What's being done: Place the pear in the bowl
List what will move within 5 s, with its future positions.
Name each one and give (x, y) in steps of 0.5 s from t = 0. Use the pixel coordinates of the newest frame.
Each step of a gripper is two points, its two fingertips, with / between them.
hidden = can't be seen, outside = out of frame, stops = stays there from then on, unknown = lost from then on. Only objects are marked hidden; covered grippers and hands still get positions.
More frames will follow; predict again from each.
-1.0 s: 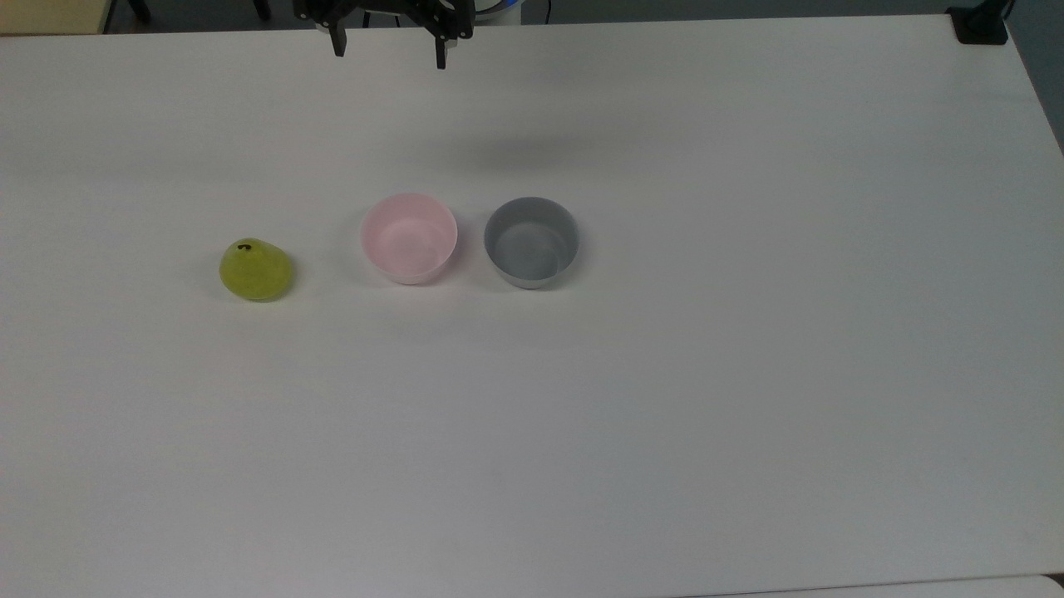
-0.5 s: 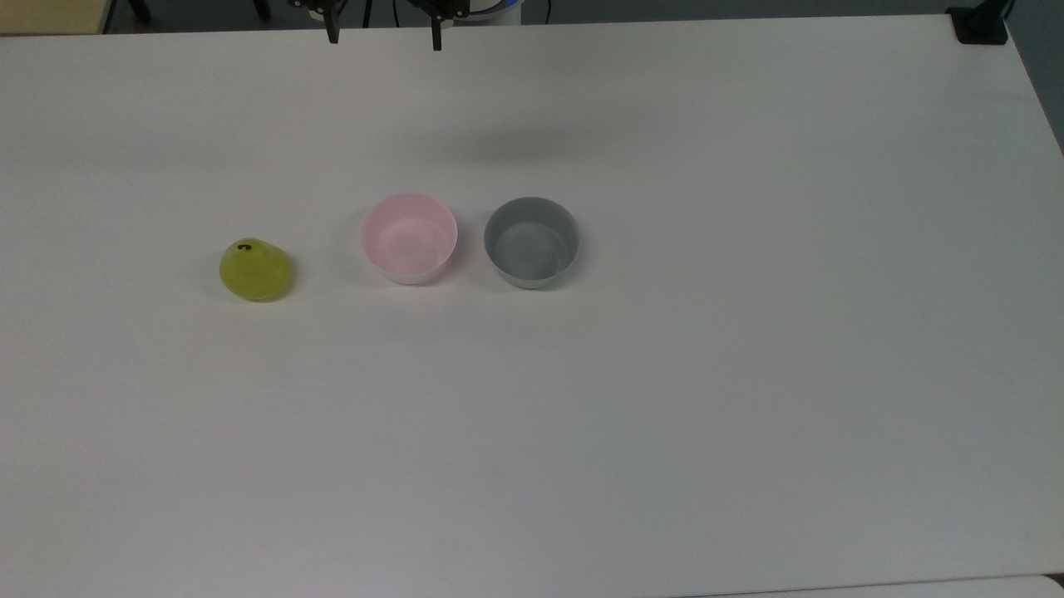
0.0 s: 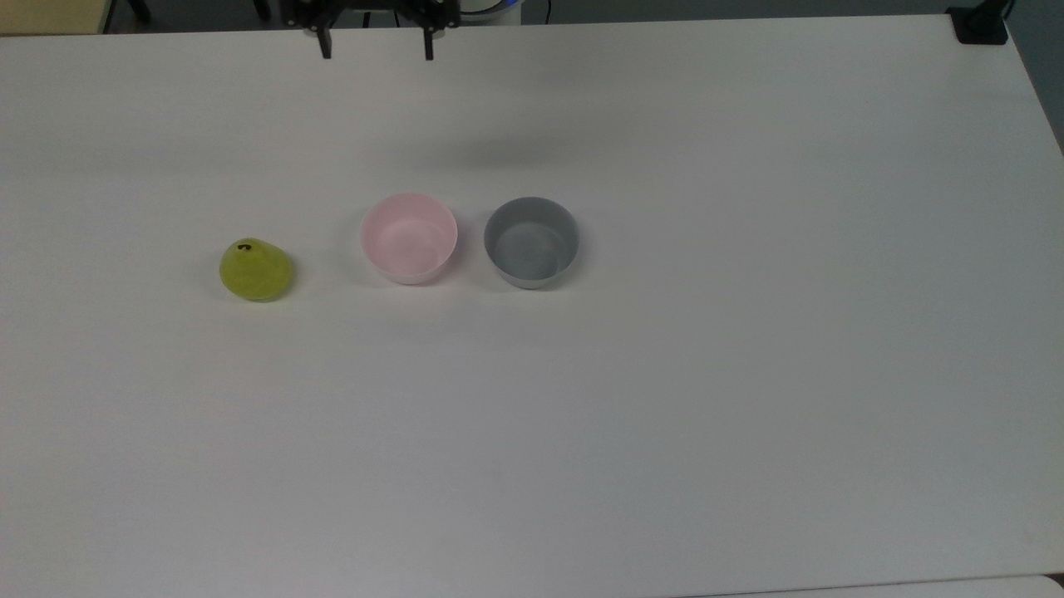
green pear: (256, 269) (256, 269) (256, 269) (256, 269) (256, 269) (253, 270) (247, 265) (221, 222) (242, 190) (323, 172) (372, 184)
black two-finger gripper: (326, 58)/(429, 60) (260, 124)/(360, 127) (199, 200)/(292, 205) (187, 238)/(273, 243) (197, 256)/(280, 259) (212, 265)/(285, 267) (209, 262)/(281, 265) (181, 219)/(259, 224) (200, 187)/(283, 191) (281, 169)/(364, 170) (333, 183)/(409, 181)

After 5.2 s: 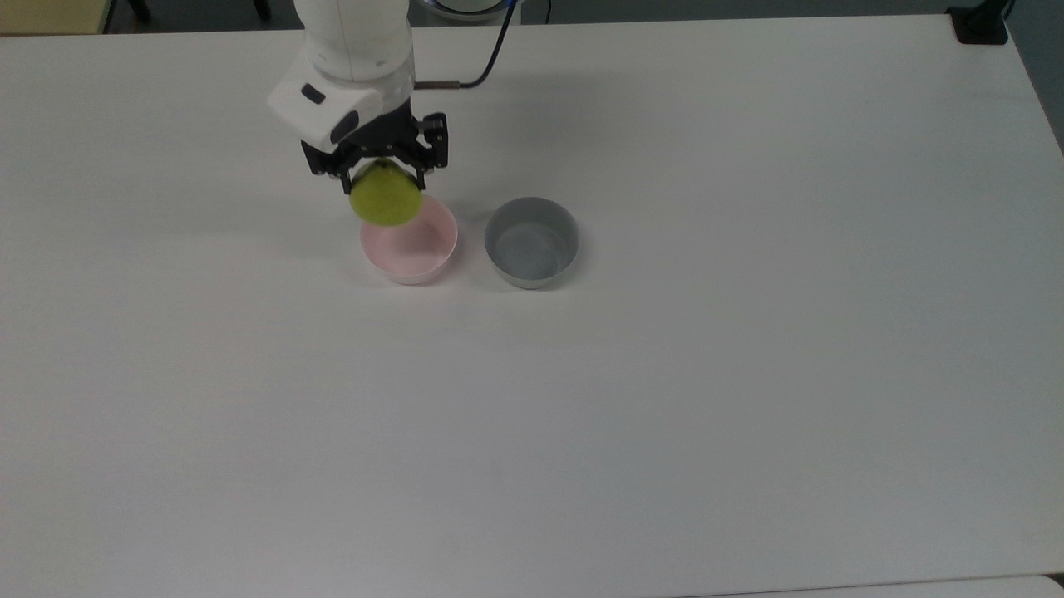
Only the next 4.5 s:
green pear: (386, 193) (405, 219) (417, 234) stops
black two-finger gripper: (348, 193)/(421, 189) (368, 219)/(439, 215) (382, 232)/(451, 227) (385, 236)/(452, 231) (382, 237)/(454, 232) (376, 235)/(456, 231) (372, 223)/(457, 221) (396, 151)/(489, 151) (407, 68)/(506, 70) (392, 35)/(495, 40)

